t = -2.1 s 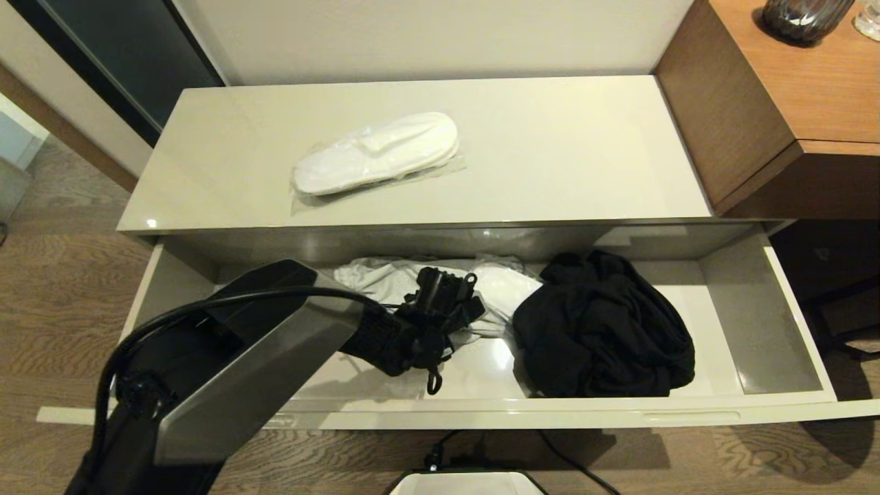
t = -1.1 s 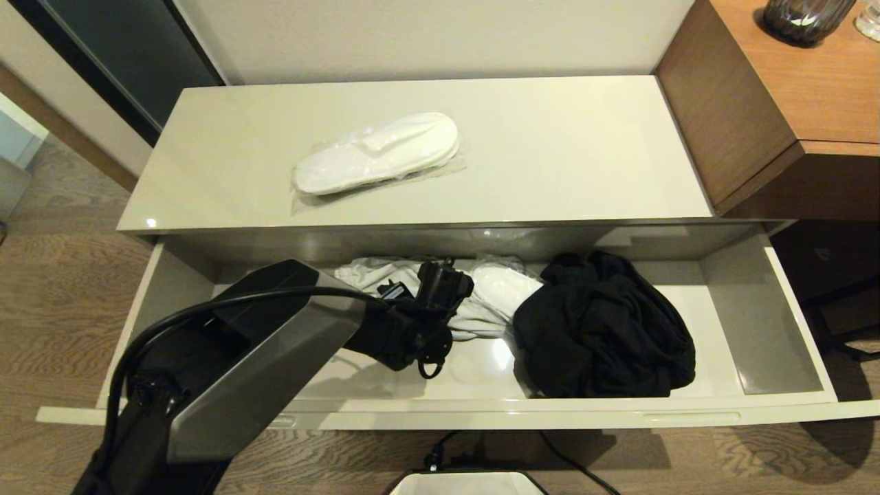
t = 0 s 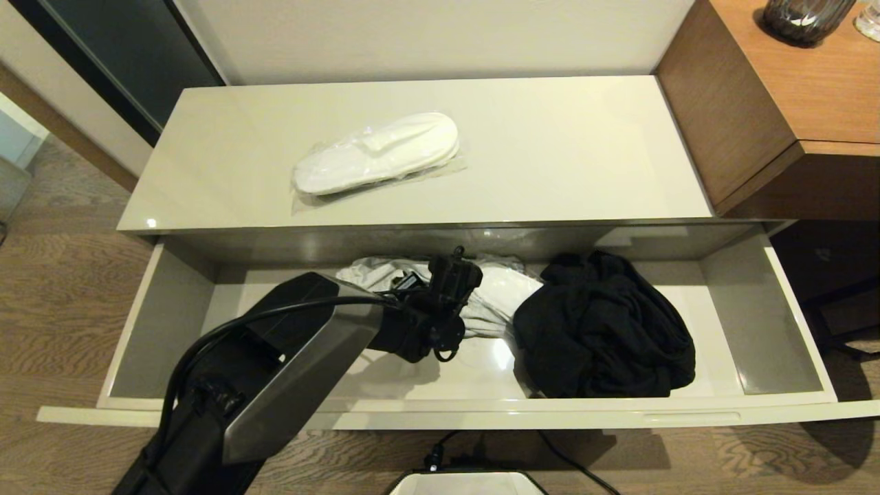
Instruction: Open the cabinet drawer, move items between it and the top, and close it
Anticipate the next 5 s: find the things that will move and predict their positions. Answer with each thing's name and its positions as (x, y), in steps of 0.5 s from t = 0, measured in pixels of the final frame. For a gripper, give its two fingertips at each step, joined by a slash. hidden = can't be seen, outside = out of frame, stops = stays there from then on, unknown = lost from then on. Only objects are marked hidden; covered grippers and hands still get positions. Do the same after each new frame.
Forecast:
gray pants: (415, 297) (416, 296) (419, 294) (423, 292) (432, 286) (434, 280) (432, 272) (422, 253) (381, 193) (312, 133) (250, 111)
robot's left gripper: (398, 267)/(427, 300) (413, 282)/(414, 283) (414, 275)/(415, 277) (424, 256)/(426, 258) (429, 224)/(431, 226) (441, 190)/(444, 192) (441, 191)/(444, 193) (431, 152)/(434, 154) (340, 63)/(344, 65) outside outside

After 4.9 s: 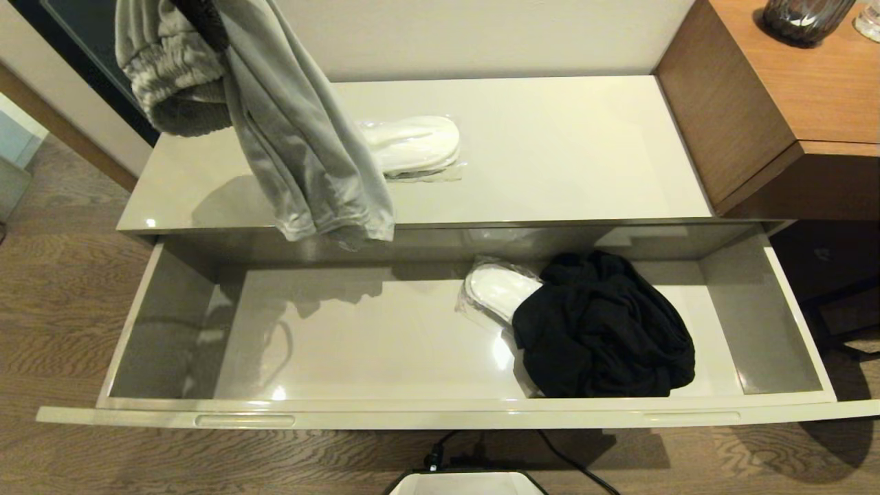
gray pants: (261, 110) (190, 121) (249, 187) (249, 183) (256, 184) (260, 186) (253, 148) (235, 95) (228, 83) (250, 102) (287, 135)
robot's left gripper: outside outside (183, 91)/(187, 93) (285, 155)/(287, 157) (285, 150)/(288, 151) (271, 126)/(274, 128) outside outside outside outside (281, 76)/(284, 78)

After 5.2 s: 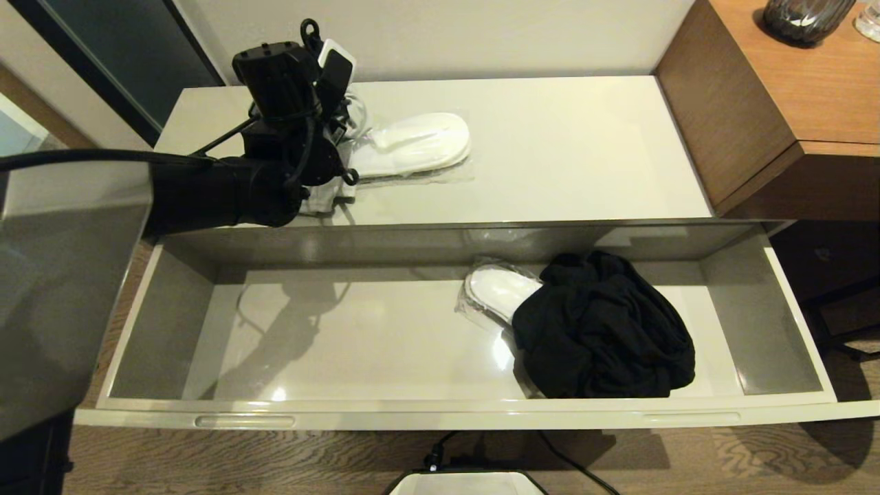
robot's left gripper: (291, 93)/(294, 95) (285, 91)/(314, 108) (256, 52)/(316, 87) (238, 22)/(315, 70) (220, 66)/(270, 101) (151, 151)/(155, 154) (67, 165)/(73, 166) outside outside outside outside

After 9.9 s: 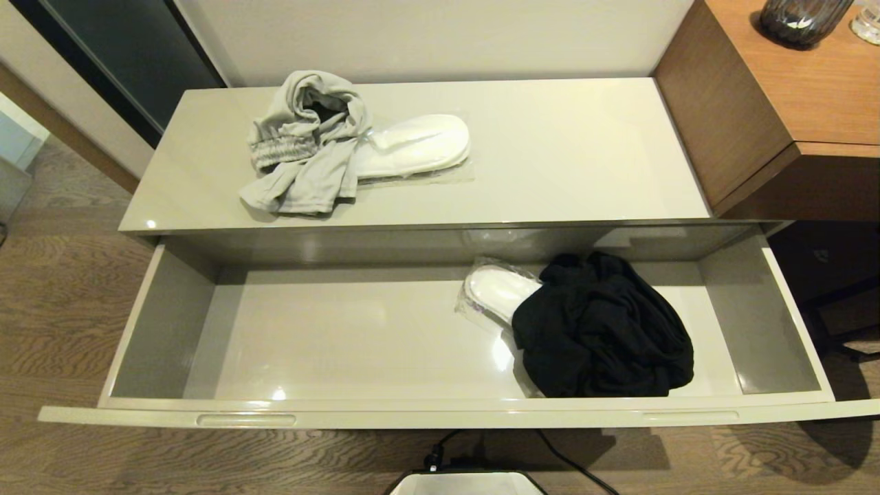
glossy cream drawer: (462, 333) (462, 333) (462, 333) (462, 333) (462, 329) (462, 313) (462, 291) (461, 274) (460, 266) stops
robot's left gripper: outside outside (211, 489)/(214, 487) (234, 439)/(237, 438) (240, 428)/(242, 426) (241, 410)/(243, 409) (257, 349)/(259, 347) (270, 301)/(272, 300) (258, 253)/(260, 252) (217, 243)/(220, 242) (80, 320)/(85, 318)
robot's right gripper: outside outside outside (713, 460)/(715, 461) (685, 438)/(687, 438) (678, 382)/(680, 382) (663, 336)/(664, 337) (621, 295)/(623, 295) (631, 258)/(632, 259) (688, 262)/(690, 262) outside

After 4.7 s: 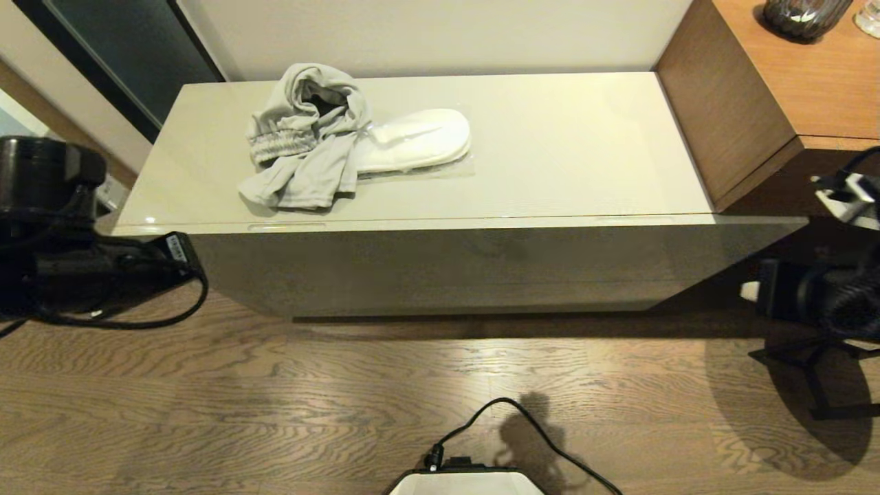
robot's left gripper: (185, 267)/(188, 266) outside outside outside outside outside outside outside stops
robot's right gripper: (737, 290)/(739, 291) outside outside outside outside outside outside outside stops

